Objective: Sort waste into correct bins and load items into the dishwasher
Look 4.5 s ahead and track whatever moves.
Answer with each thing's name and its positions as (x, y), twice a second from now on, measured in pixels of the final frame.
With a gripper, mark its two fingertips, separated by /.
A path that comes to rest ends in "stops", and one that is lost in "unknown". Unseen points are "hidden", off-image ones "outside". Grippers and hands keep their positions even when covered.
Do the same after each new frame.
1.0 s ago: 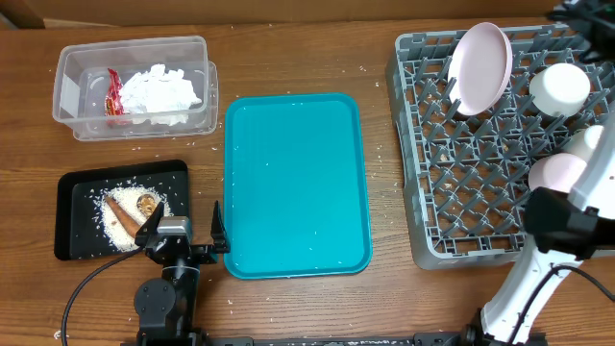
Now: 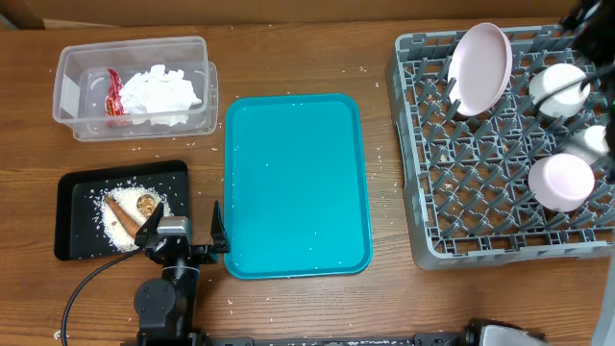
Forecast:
robot's right gripper: outside (517, 120)/(564, 140) (477, 178)/(522, 186) (464, 185)/(511, 188) (447, 194)/(496, 193) stops

